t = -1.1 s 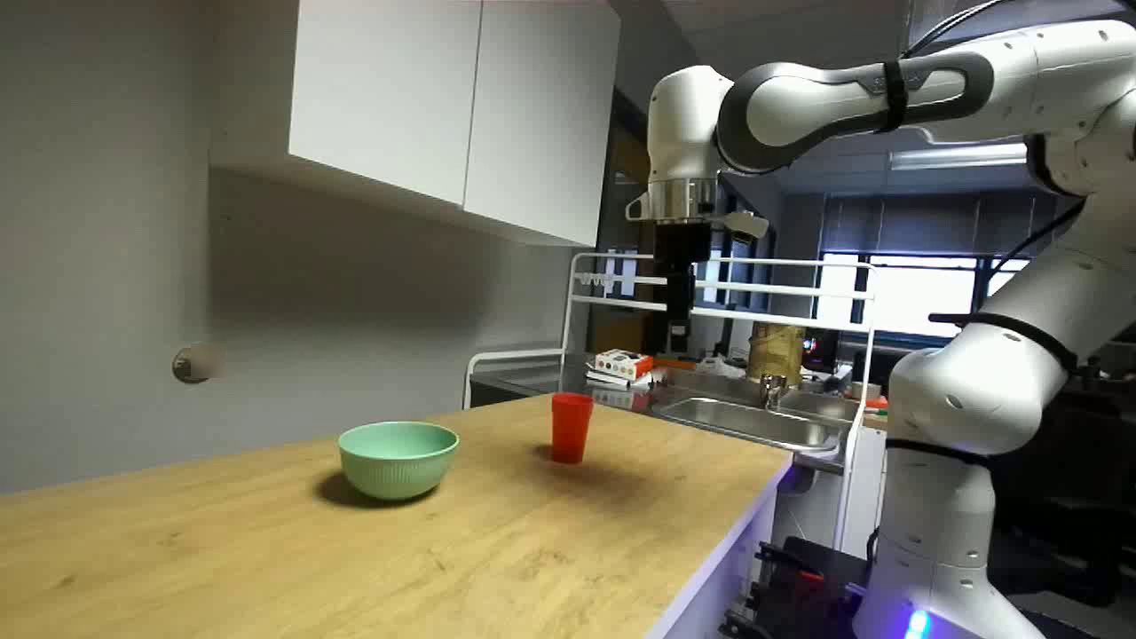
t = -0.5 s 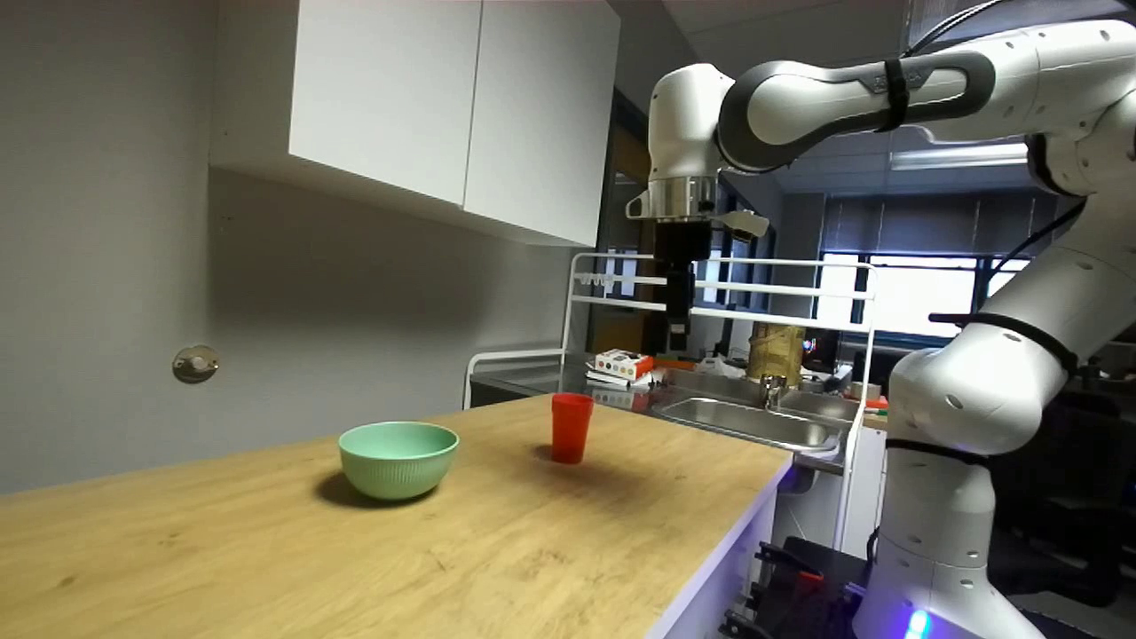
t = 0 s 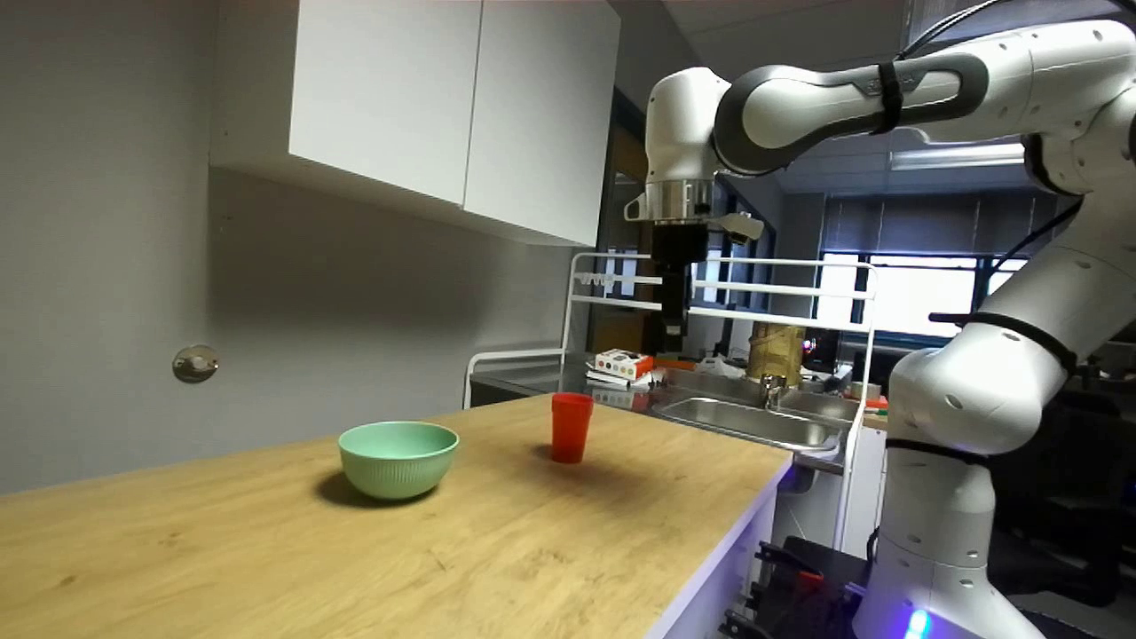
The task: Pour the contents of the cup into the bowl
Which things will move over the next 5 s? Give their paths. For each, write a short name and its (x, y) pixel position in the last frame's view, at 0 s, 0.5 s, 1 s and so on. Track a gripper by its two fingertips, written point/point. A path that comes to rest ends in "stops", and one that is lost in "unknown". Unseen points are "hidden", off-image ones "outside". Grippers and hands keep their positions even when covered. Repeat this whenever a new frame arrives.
red plastic cup: (570, 428) (570, 428) (570, 428) (570, 428) (570, 428) (569, 426) (568, 419) (562, 400) (539, 374) (506, 379) (466, 376)
gripper: (677, 334)/(672, 349) (650, 347)/(636, 359) (623, 355)/(601, 363) (607, 372)/(581, 379) (597, 394)/(570, 400) (594, 412)/(570, 417) (586, 414)/(579, 415) (577, 381)/(575, 382) (552, 353)/(550, 354) (519, 355)/(517, 357) (480, 344)/(478, 347)

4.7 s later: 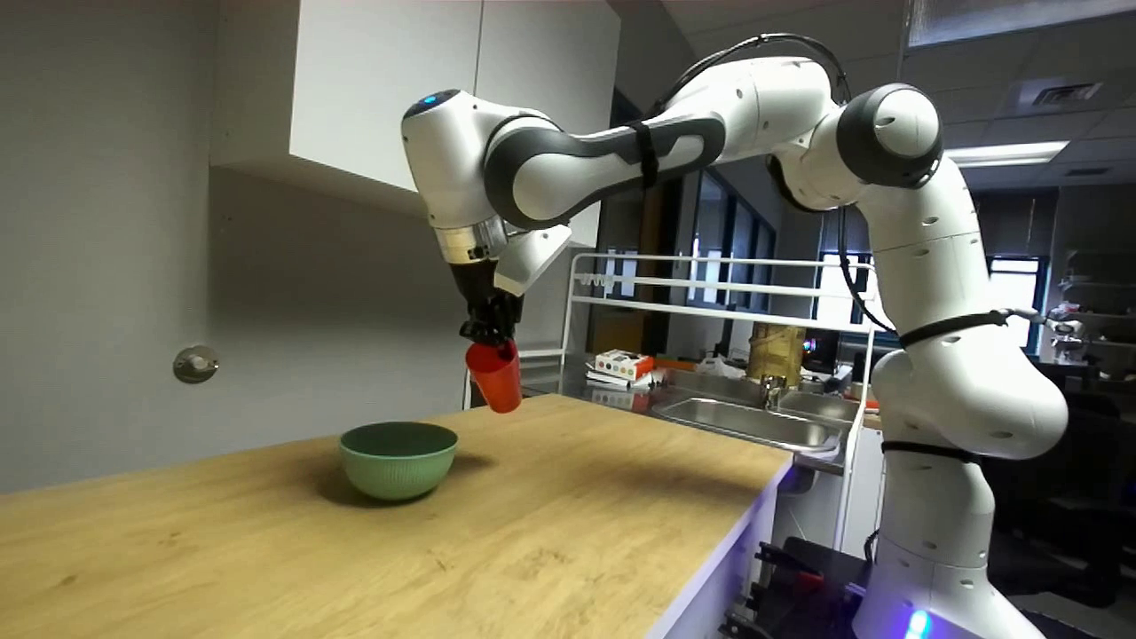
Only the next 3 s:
red plastic cup: (495, 376) (452, 376) (406, 380) hidden hidden hidden hidden
gripper: (507, 351)/(506, 354) (464, 347)/(462, 350) (417, 350)/(416, 355) (392, 309)/(392, 313) (418, 301)/(417, 305) (441, 300)/(441, 304) (453, 286)/(453, 290)

